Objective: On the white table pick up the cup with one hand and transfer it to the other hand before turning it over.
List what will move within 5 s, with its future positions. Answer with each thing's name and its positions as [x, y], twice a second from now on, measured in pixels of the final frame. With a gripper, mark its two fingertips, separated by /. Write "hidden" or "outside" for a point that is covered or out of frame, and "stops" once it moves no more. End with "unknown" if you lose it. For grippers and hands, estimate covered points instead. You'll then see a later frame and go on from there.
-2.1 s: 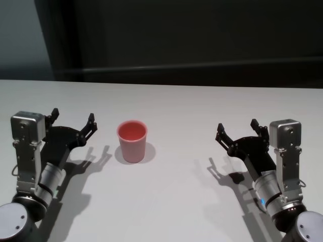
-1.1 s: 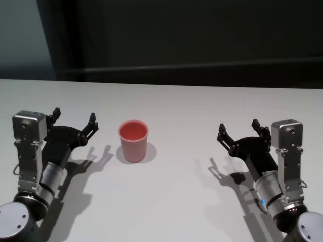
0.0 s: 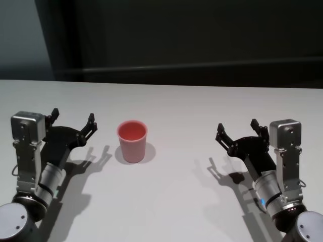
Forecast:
robot's left gripper: [57, 107]/[90, 112] [57, 107]/[90, 112] [57, 107]/[90, 112] [57, 107]/[90, 112] [57, 107]/[90, 112] [57, 107]/[90, 112] [57, 107]/[90, 112] [57, 107]/[90, 112] [57, 107]/[90, 112] [56, 106]/[90, 111] [51, 96]/[84, 104]

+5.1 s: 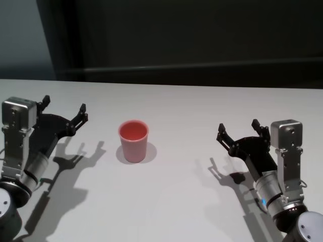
robot's left gripper: [49, 92]/[83, 101] [49, 69]/[83, 87] [67, 56]/[94, 86] [91, 61]/[107, 98] [109, 82]/[114, 120] [115, 106]/[110, 141] [122, 112]/[111, 145] [131, 121]/[115, 151] [136, 127]/[117, 155] [137, 128]/[117, 155] [140, 126]/[119, 151]

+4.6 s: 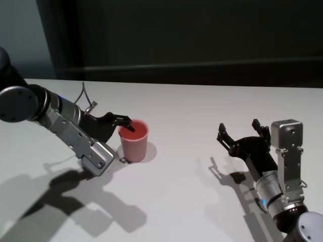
pink plastic cup: [133, 141] [133, 141] [133, 141] [133, 141] [134, 141] [136, 141] [138, 141] [144, 126] [151, 93] [153, 65] [160, 54]
robot's left gripper: [137, 128]/[117, 154] [141, 126]/[120, 151] [145, 129]/[123, 153] [145, 135]/[122, 157] [142, 139]/[123, 158] [139, 145]/[128, 157] [137, 148]/[132, 152] [144, 136]/[143, 138] [157, 103]/[156, 105] [158, 72]/[158, 75] [167, 57]/[168, 60]

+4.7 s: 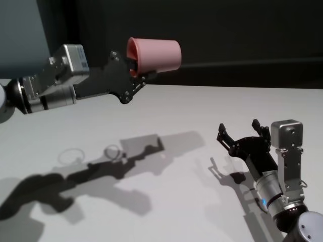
pink plastic cup: [153, 56] [164, 52] [175, 48] stops
robot's left gripper: [160, 64]/[161, 67] [172, 55]/[173, 57] [179, 55]/[180, 58] stops
robot's right gripper: [222, 125]/[254, 121] [222, 125]/[254, 121] [222, 125]/[254, 121] [222, 125]/[254, 121] [219, 125]/[250, 121] [214, 120]/[241, 121] [214, 107]/[232, 116] [214, 95]/[222, 107] [212, 86]/[212, 99] [209, 78]/[206, 91] [207, 67]/[201, 80]

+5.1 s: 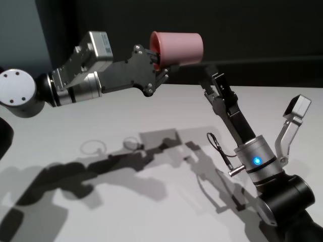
robot's right gripper: [207, 64]/[200, 78] [208, 54]/[199, 68] [209, 48]/[198, 62] [208, 46]/[196, 60] [206, 46]/[194, 60] [203, 45]/[191, 59] [197, 42]/[186, 56] [193, 36]/[181, 50] [194, 35]/[183, 49] stops

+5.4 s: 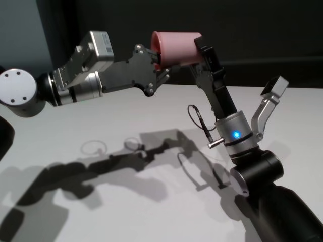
robot's left gripper: [180, 57]/[180, 60] [180, 57]/[180, 60] [180, 56]/[182, 61] [180, 49]/[185, 67] [178, 42]/[187, 73] [173, 40]/[185, 78] [163, 43]/[175, 81] [137, 47]/[155, 82] [101, 43]/[127, 72] [69, 50]/[101, 71] [55, 73]/[88, 86]

